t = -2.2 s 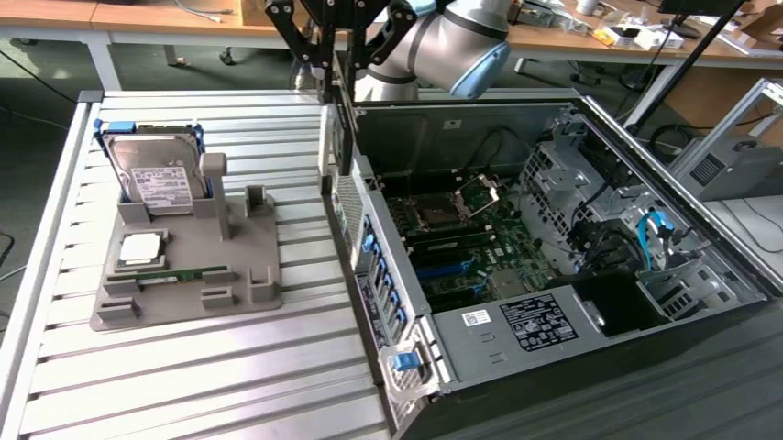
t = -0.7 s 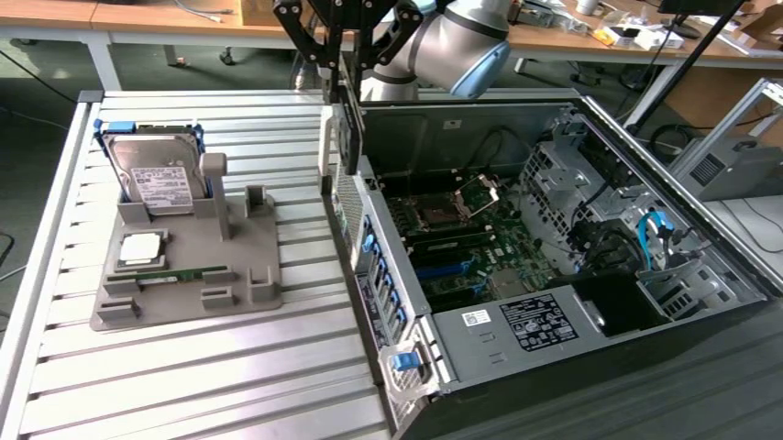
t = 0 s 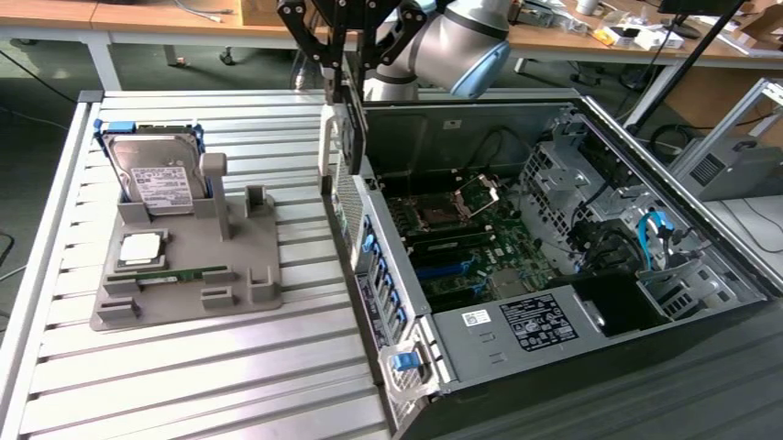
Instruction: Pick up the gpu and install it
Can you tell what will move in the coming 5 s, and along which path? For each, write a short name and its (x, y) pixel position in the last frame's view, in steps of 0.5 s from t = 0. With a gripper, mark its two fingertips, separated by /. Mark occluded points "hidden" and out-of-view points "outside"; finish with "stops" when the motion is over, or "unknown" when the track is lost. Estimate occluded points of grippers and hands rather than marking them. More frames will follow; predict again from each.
graphics card: (350, 115) (352, 115) (355, 115) (357, 115) (360, 116) (362, 116) (364, 116) (366, 116) stops
gripper: (355, 98)/(339, 98) (358, 98)/(342, 98) (360, 98)/(344, 98) (362, 98)/(346, 98) (364, 98)/(348, 97) (366, 98)/(350, 97) (368, 97)/(352, 97) (370, 97)/(354, 97) stops

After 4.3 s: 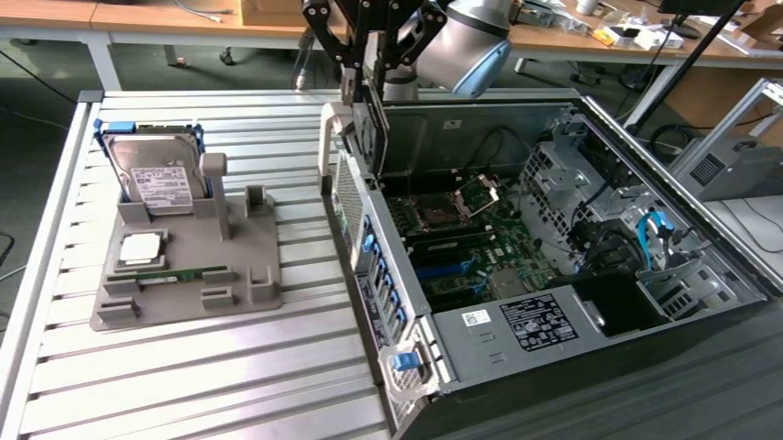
graphics card: (369, 116) (371, 116) (373, 116) (375, 117) (377, 117) (379, 117) (381, 117) (384, 117) (386, 117) stops
gripper: (373, 97)/(357, 97) (375, 97)/(359, 97) (376, 97)/(361, 97) (378, 97)/(362, 97) (380, 97)/(364, 97) (382, 97)/(366, 97) (383, 97)/(368, 97) (386, 97)/(370, 97) (388, 97)/(373, 97) stops

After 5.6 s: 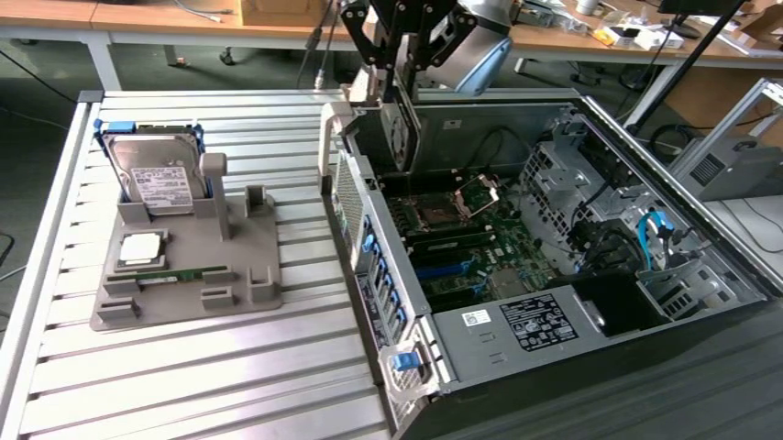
graphics card: (399, 116) (405, 116) (410, 117) (414, 119) (417, 119) (421, 120) (425, 121) (428, 122) (432, 122) (435, 122) (438, 123)
gripper: (401, 98)/(386, 98) (410, 100)/(395, 100) (414, 100)/(399, 100) (417, 101)/(403, 101) (422, 102)/(407, 102) (425, 103)/(410, 103) (427, 103)/(413, 103) (430, 103)/(416, 103) (433, 104)/(419, 104) (438, 104)/(424, 104) (441, 105)/(427, 105)

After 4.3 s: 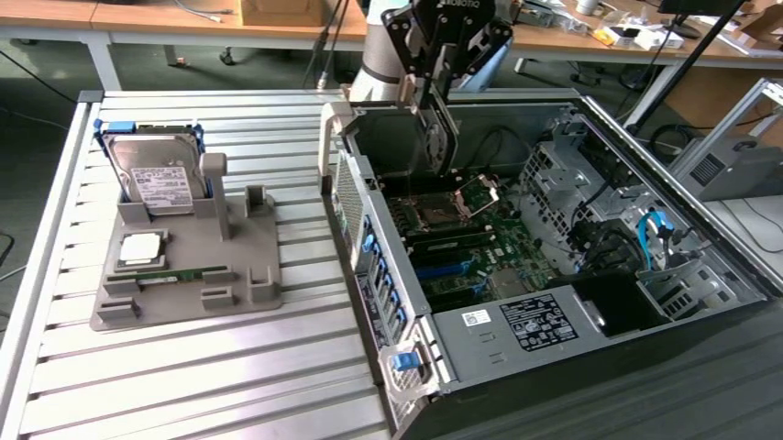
graphics card: (434, 122) (437, 123) (440, 123) (443, 123) (446, 124) (450, 125) (454, 126) (457, 126) (460, 127) (464, 127) (467, 127)
gripper: (436, 104)/(422, 104) (440, 105)/(426, 105) (443, 105)/(429, 105) (446, 106)/(432, 106) (449, 106)/(435, 106) (452, 107)/(439, 107) (456, 107)/(442, 107) (459, 108)/(446, 108) (462, 108)/(449, 108) (466, 109)/(453, 109) (470, 109)/(457, 109)

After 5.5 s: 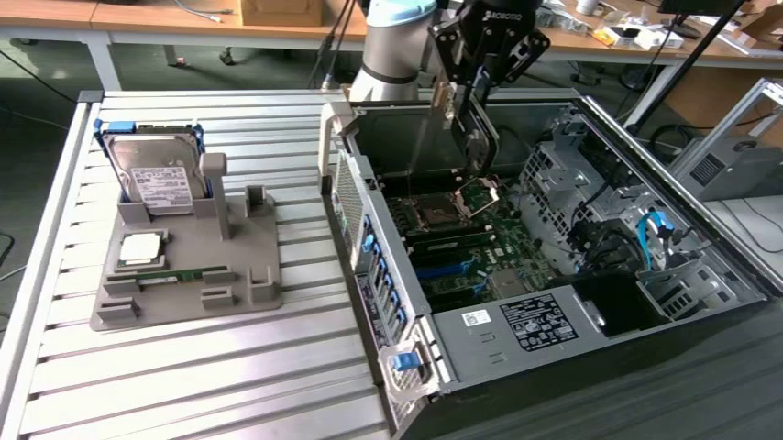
graphics card: (471, 127) (475, 128) (479, 129) (483, 131) (486, 132) (489, 134) (494, 135) (498, 136) (501, 137) stops
gripper: (474, 110)/(461, 110) (478, 110)/(466, 111) (483, 111)/(470, 111) (486, 112)/(474, 112) (489, 114)/(477, 114) (493, 116)/(480, 116) (497, 117)/(485, 117) (502, 118)/(489, 118) (504, 119)/(492, 119) stops

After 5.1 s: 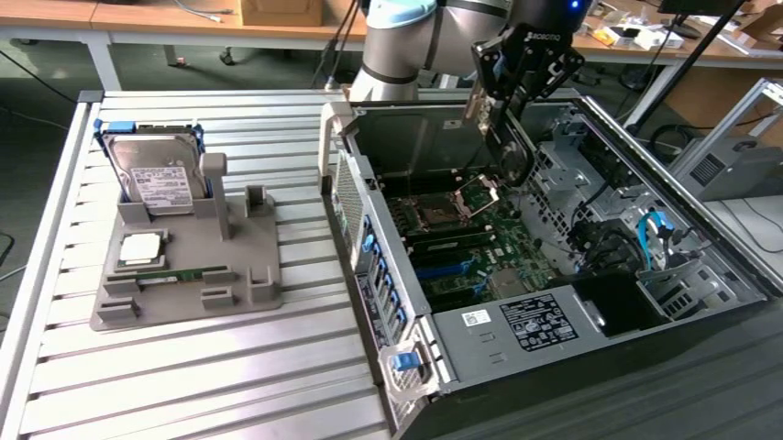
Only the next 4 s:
graphics card: (505, 139) (505, 143) (505, 148) (507, 152) (508, 156) (510, 160) (512, 164) (514, 169) (517, 173)
gripper: (509, 122)/(497, 122) (509, 126)/(497, 126) (509, 130)/(497, 130) (511, 134)/(499, 134) (513, 138)/(501, 138) (515, 142)/(503, 142) (516, 147)/(504, 147) (518, 151)/(506, 151) (520, 155)/(508, 155)

